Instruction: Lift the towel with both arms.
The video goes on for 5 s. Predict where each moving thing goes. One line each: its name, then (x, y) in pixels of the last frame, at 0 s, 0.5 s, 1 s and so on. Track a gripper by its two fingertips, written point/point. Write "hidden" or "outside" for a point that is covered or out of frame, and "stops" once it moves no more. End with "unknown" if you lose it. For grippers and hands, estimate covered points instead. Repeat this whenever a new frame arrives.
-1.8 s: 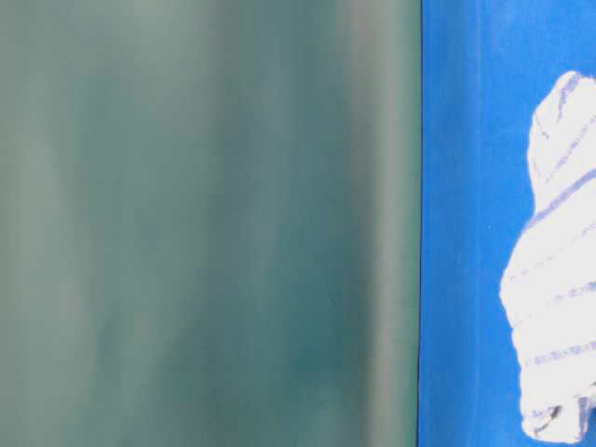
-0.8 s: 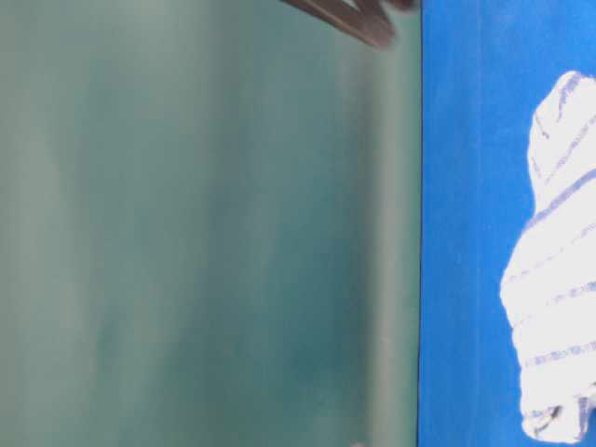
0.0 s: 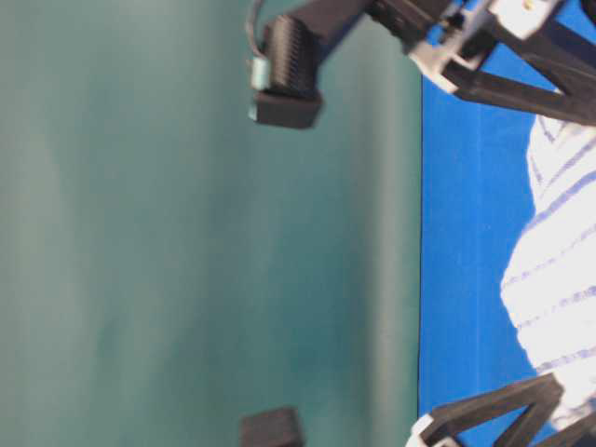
white towel with blue stripes: (563, 265) (566, 265) (497, 264) (284, 263) (89, 269) (42, 275) (363, 286) (574, 296) (575, 299) stops
robot's left gripper: (480, 363)/(539, 397) (533, 360)/(555, 370) (473, 371)/(480, 375) (192, 389)/(187, 393) outside outside outside (1, 412)/outside (237, 377)/(217, 425) (454, 383)/outside (589, 398)/outside
robot's right gripper: outside/(588, 123) outside (573, 130)/(547, 139) (244, 149)/(250, 157) outside/(8, 170) outside outside outside/(48, 165) (279, 140)/(278, 158) (557, 166)/(496, 176) outside

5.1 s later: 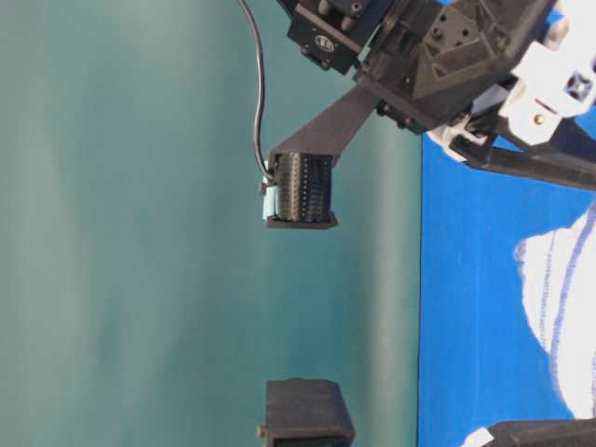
white towel with blue stripes: (575, 303) (575, 305) (488, 317) (346, 337) (153, 321) (78, 320) (131, 310) (404, 322) (545, 331) stops
robot's left gripper: outside outside (509, 440)/outside (196, 404)/(192, 411) outside outside outside outside (169, 403)/(147, 441) (377, 399)/(395, 431) (505, 379)/(556, 406)
robot's right gripper: outside outside (565, 198)/(544, 198) (278, 198)/(278, 196) (56, 191)/(67, 187) outside outside outside/(9, 169) (214, 174)/(211, 162) (447, 206)/(411, 190) (583, 243)/(529, 221)

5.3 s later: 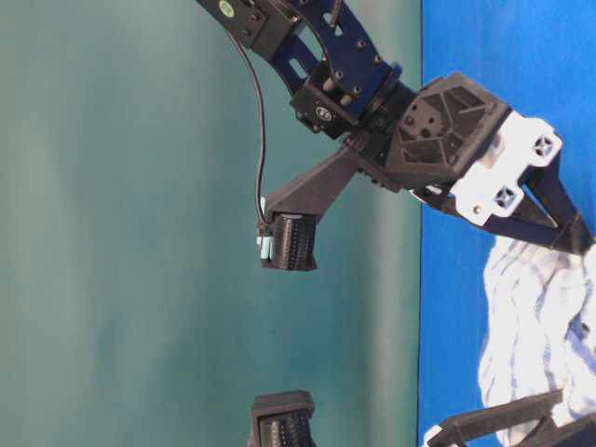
white towel with blue stripes: (545, 335) (544, 337) (480, 339) (349, 327) (171, 302) (103, 295) (205, 281) (444, 250) (531, 265) stops
robot's left gripper: (516, 375)/(568, 401) (538, 386)/(544, 388) (473, 388)/(477, 391) (197, 391)/(194, 393) outside outside outside outside (39, 404)/outside (254, 394)/(243, 434) (459, 367)/(508, 410)
robot's right gripper: outside/(540, 235) (568, 254)/(551, 246) (507, 252)/(493, 243) (235, 216)/(236, 207) outside outside outside outside (38, 138)/(62, 137) (313, 127)/(297, 128) (539, 143)/(487, 139)

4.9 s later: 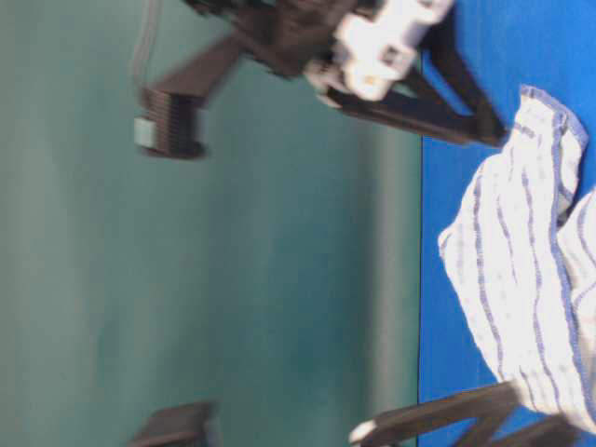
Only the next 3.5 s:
white towel with blue stripes: (531, 265) (531, 267) (521, 265) (506, 262) (408, 283) (209, 253) (98, 257) (84, 259)
robot's left gripper: (423, 373)/(461, 419) (545, 348)/outside (570, 365)/(576, 368) (520, 371)/(525, 373) (239, 397)/(237, 400) (3, 430)/outside outside outside
robot's right gripper: (510, 142)/(463, 139) outside/(543, 143) (577, 151)/(557, 148) (553, 155)/(535, 151) (289, 156)/(287, 149) (30, 141)/(42, 136) outside outside

